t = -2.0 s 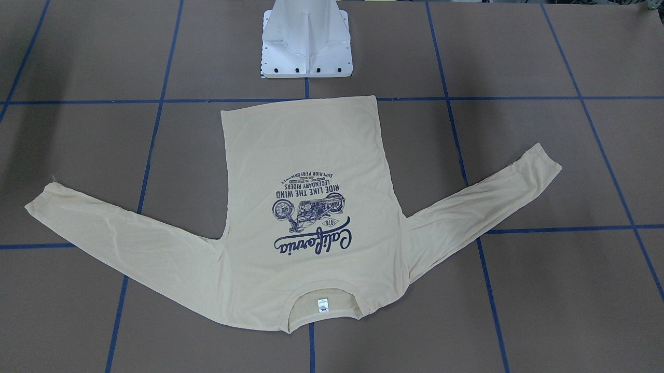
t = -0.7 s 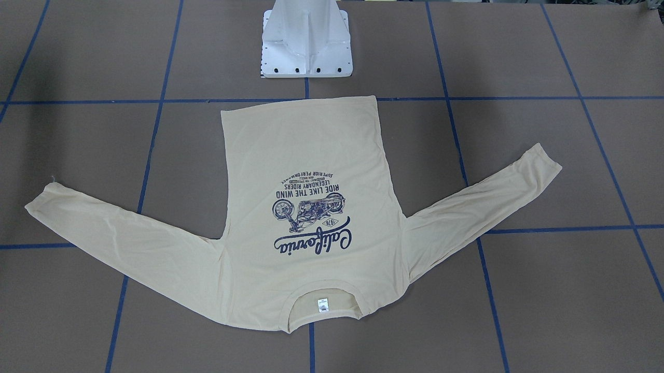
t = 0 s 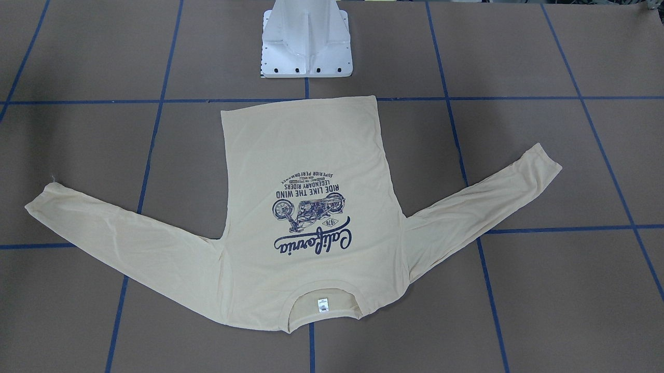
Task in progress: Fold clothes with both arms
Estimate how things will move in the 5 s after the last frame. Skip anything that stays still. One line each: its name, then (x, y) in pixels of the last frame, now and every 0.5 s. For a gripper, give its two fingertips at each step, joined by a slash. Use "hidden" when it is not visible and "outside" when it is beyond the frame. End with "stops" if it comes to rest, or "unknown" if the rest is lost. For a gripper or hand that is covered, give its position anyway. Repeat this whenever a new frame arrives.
cream long-sleeve printed shirt: (302, 222) (302, 222) (302, 222) (302, 222) (302, 222) (302, 222) (302, 222) (302, 222) (305, 222) (315, 219) (326, 216)
robot's right gripper: outside outside (14, 184)/outside (43, 203)/(13, 207) (44, 207)/(19, 209) (41, 207)/(20, 209) (36, 209)/(27, 210) (33, 209)/(33, 209) (55, 212)/(55, 212) (191, 222)/(190, 222) (336, 248)/(336, 248)

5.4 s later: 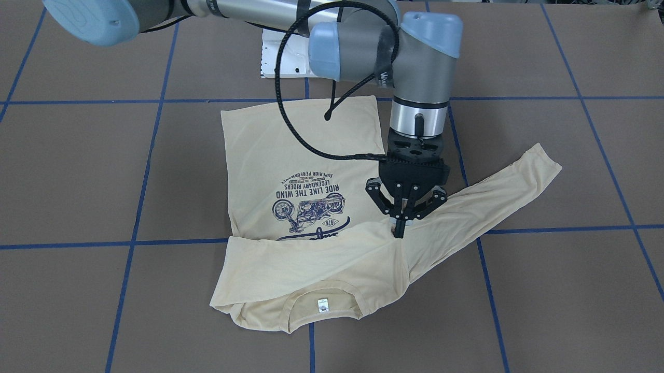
robot's left gripper: outside outside outside outside/(618, 172) (611, 175)/(569, 161) (587, 162)/(548, 150) (570, 160)/(534, 149) (554, 158)/(523, 146) (547, 156)/(526, 148) (546, 154)/(526, 146) (538, 151)/(531, 148)
robot's right gripper: (396, 237)/(396, 237) (433, 224)/(419, 222) (441, 218)/(388, 208) (326, 245)/(269, 241) (91, 216)/(28, 227) outside outside stops

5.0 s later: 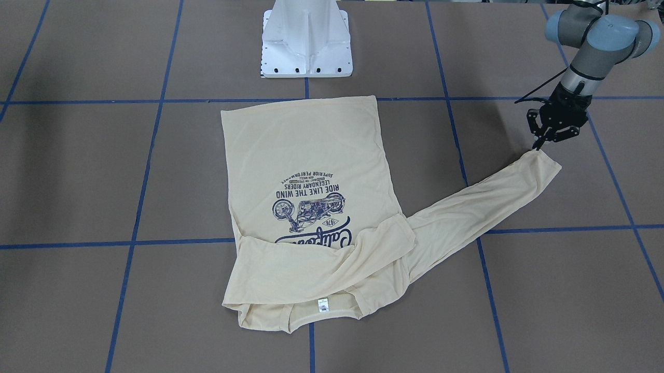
cream long-sleeve printed shirt: (336, 213) (335, 214) (332, 215) (326, 216) (321, 216) (316, 215) stops
robot's left gripper: (538, 151)/(532, 148) (530, 146)/(529, 146) (508, 171)/(508, 170) (455, 199)/(455, 199) (377, 219)/(376, 218) (273, 223)/(272, 223) (233, 226)/(227, 226) (250, 223)/(209, 217) (329, 193)/(289, 176) (417, 139)/(380, 123) (396, 101)/(362, 93)
robot's right gripper: outside outside outside outside outside outside outside outside outside (118, 123)/(75, 126) (180, 105)/(142, 106)

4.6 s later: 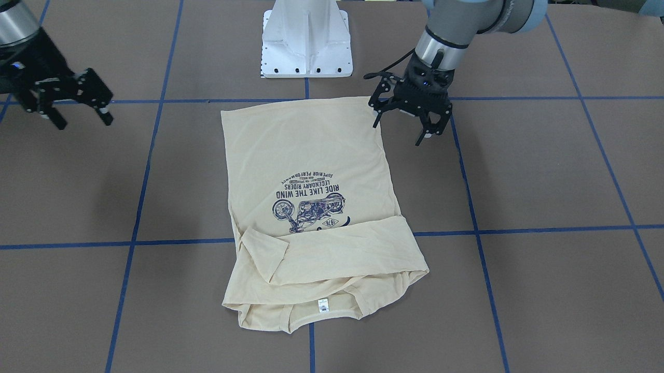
robot's left gripper: (420, 129)/(383, 115) (392, 94)/(359, 89) (386, 86)/(360, 84) (380, 90)/(362, 89) (378, 92)/(363, 91) (376, 98)/(362, 97) (377, 102)/(362, 101) (378, 102)/(363, 101) (378, 101)/(364, 101) (372, 101)/(368, 100) (368, 98)/(368, 98)
robot's right gripper: (139, 118)/(98, 121) (185, 102)/(148, 103) (192, 98)/(156, 99) (193, 98)/(157, 99) (194, 97)/(158, 99) (195, 97)/(158, 99) (195, 97)/(158, 99) (194, 98)/(158, 99) (195, 97)/(158, 99) (196, 97)/(160, 99) (214, 105)/(182, 106)

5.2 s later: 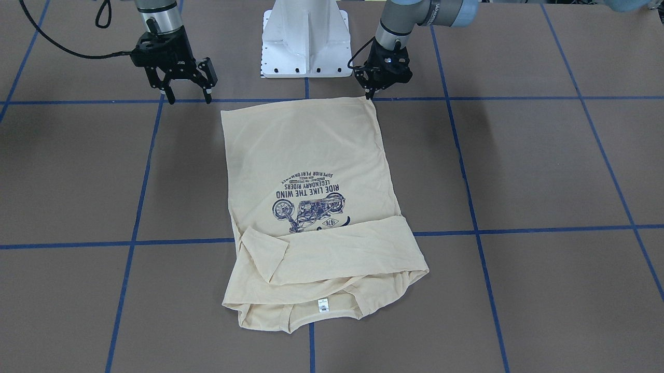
cream long-sleeve printed shirt: (314, 214) (314, 214) (314, 214) (314, 214) (314, 207) (311, 174) (308, 142) (307, 121) (311, 146) (315, 171) (315, 177)
robot's left gripper: (367, 97)/(367, 97) (368, 96)/(367, 96) (368, 96)/(368, 96) (368, 95)/(367, 95) (367, 94)/(366, 94) (365, 90)/(365, 90) (365, 43)/(364, 43) outside (378, 58)/(378, 58) (397, 124)/(396, 124) (399, 167)/(399, 167)
robot's right gripper: (223, 108)/(195, 108) (233, 111)/(216, 112) (231, 113)/(217, 114) (231, 116)/(218, 116) (227, 117)/(225, 117) (225, 114)/(225, 114) (211, 70)/(211, 70) (198, 4)/(198, 5) (226, 72)/(226, 72) (223, 143)/(222, 143) (228, 181)/(227, 181)

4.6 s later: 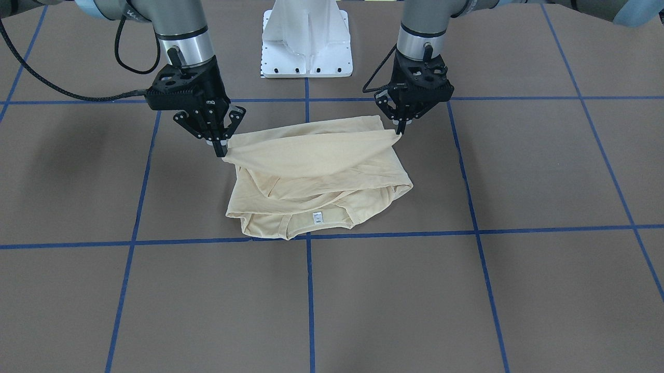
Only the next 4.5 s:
robot's left gripper: (399, 133)/(399, 133) (400, 176)/(399, 176) (404, 201)/(403, 201) (403, 204)/(403, 204) (408, 200)/(408, 200) (413, 200)/(412, 200) (435, 191)/(402, 184) (431, 168)/(397, 159) (399, 143)/(370, 135) (383, 134)/(365, 129)
robot's right gripper: (223, 155)/(223, 155) (231, 190)/(230, 190) (241, 224)/(240, 224) (230, 235)/(229, 235) (225, 235)/(225, 235) (229, 232)/(227, 232) (234, 230)/(199, 232) (176, 216)/(131, 225) (150, 209)/(104, 219) (149, 210)/(103, 220)

